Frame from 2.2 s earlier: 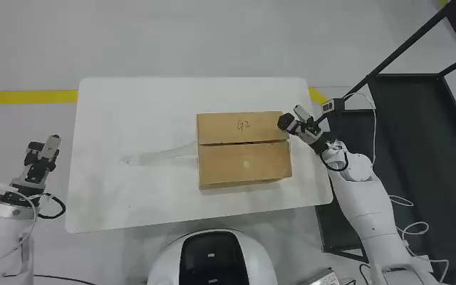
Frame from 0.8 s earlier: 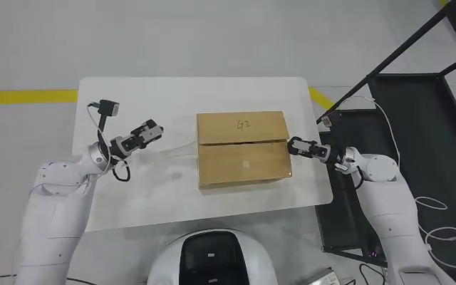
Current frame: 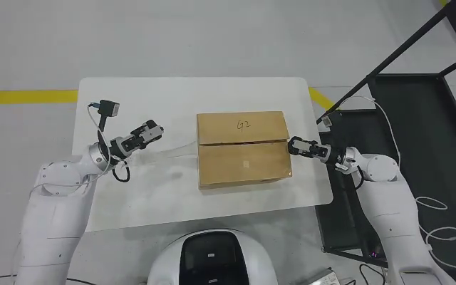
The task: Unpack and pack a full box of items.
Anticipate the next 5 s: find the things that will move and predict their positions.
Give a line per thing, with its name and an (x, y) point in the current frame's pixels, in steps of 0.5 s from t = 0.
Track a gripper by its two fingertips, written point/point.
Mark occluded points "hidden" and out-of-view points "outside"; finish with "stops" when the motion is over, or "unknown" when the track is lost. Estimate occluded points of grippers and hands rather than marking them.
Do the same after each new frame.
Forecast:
robot's left gripper: (162, 126)/(161, 130) (162, 126)/(161, 130) (162, 126)/(161, 130) (162, 126)/(161, 130) (162, 126)/(161, 130) (162, 126)/(161, 130) (162, 126)/(161, 130) (162, 126)/(161, 130) (162, 126)/(161, 130) (178, 131)/(170, 139) (215, 156)/(206, 163)
robot's right gripper: (295, 143)/(287, 143) (295, 143)/(287, 143) (294, 144)/(286, 143) (297, 141)/(295, 140) (285, 148)/(281, 149) (291, 154)/(279, 158) (281, 199)/(275, 194) (268, 217)/(269, 207) (265, 216)/(267, 200) (275, 210)/(265, 199) (312, 171)/(285, 175)

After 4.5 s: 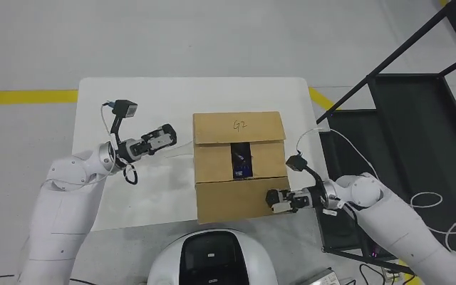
robot's left gripper: (178, 131)/(170, 139) (215, 156)/(206, 163) (213, 160)/(205, 151) (213, 147)/(206, 133) (218, 118)/(209, 105) (215, 90)/(213, 76) (206, 88)/(216, 72) (198, 99)/(217, 85) (191, 102)/(207, 88) (186, 94)/(193, 88) (183, 117)/(182, 116)
robot's right gripper: (275, 210)/(265, 199) (312, 171)/(285, 175) (325, 159)/(294, 167) (323, 160)/(294, 167) (322, 160)/(294, 166) (320, 160)/(294, 165) (319, 159)/(294, 165) (315, 161)/(291, 167) (308, 164)/(286, 170) (272, 170)/(264, 171) (239, 162)/(246, 164)

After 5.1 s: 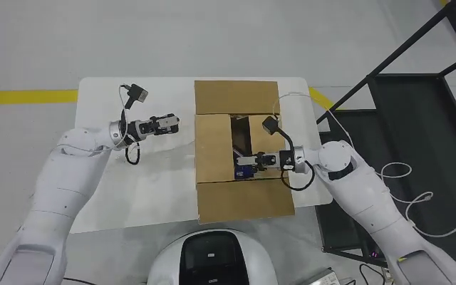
robot's left gripper: (181, 122)/(177, 120) (182, 128)/(178, 125) (170, 124)/(177, 122) (158, 102)/(152, 101) (170, 120)/(163, 113) (177, 135)/(182, 127) (190, 138)/(199, 132) (194, 118)/(198, 117) (238, 134)/(253, 134) (244, 131)/(262, 128) (247, 136)/(268, 128)
robot's right gripper: (238, 161)/(246, 163) (238, 159)/(245, 164) (220, 164)/(232, 170) (192, 170)/(198, 173) (161, 185)/(179, 183) (205, 165)/(212, 166) (238, 159)/(236, 165) (248, 155)/(244, 162) (273, 148)/(265, 158) (275, 150)/(269, 160) (291, 153)/(282, 162)

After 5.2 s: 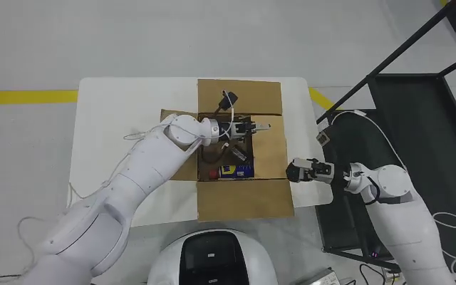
cardboard box: (241, 147) (241, 147) (241, 147) (241, 147) (241, 147) (242, 147) (242, 147) (230, 146) stops
metal cylinder: (239, 153) (239, 153) (239, 153) (239, 153) (239, 153) (239, 152) (239, 152) (229, 152) stops
blue WD-40 can: (235, 172) (235, 172) (235, 172) (235, 172) (236, 171) (237, 170) (237, 170) (225, 170) stops
robot's left gripper: (248, 135)/(270, 125) (251, 130)/(274, 121) (259, 121)/(277, 110) (276, 120)/(291, 111) (265, 117)/(277, 111) (235, 115)/(238, 115) (181, 117)/(182, 121) (158, 131)/(160, 129) (154, 143)/(145, 142) (140, 149)/(125, 146) (137, 149)/(120, 147)
robot's right gripper: (295, 161)/(285, 170) (281, 175)/(275, 184) (266, 182)/(264, 191) (261, 174)/(261, 184) (294, 158)/(281, 162) (308, 131)/(303, 143) (296, 132)/(296, 148) (274, 135)/(277, 151) (265, 134)/(273, 140) (221, 150)/(247, 143) (219, 151)/(246, 143)

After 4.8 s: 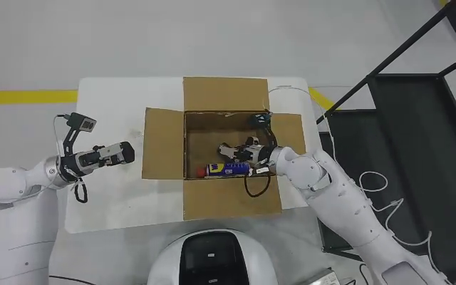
robot's right gripper: (219, 151)/(246, 143) (219, 151)/(246, 143) (219, 151)/(246, 143) (219, 151)/(246, 143) (219, 151)/(246, 143) (215, 160)/(244, 142) (212, 159)/(239, 136) (214, 158)/(239, 133) (215, 162)/(238, 138) (217, 164)/(234, 145) (217, 156)/(222, 148)

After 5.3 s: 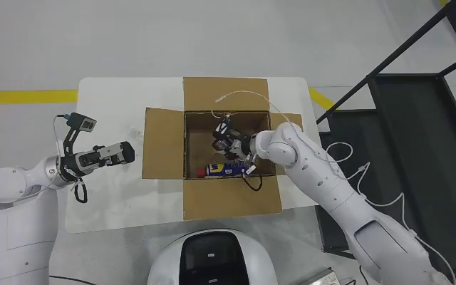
metal cylinder: (223, 146) (227, 143) (227, 143) (227, 143) (252, 138) (295, 133) (302, 135) (323, 137) (326, 140) (322, 140) (310, 140)
robot's right gripper: (216, 153)/(221, 144) (220, 153)/(225, 143) (220, 153)/(225, 143) (220, 153)/(225, 143) (234, 143)/(240, 132) (287, 140)/(296, 131) (287, 140)/(296, 131) (314, 139)/(323, 134) (312, 139)/(320, 135) (305, 143)/(313, 141) (297, 138)/(305, 136)

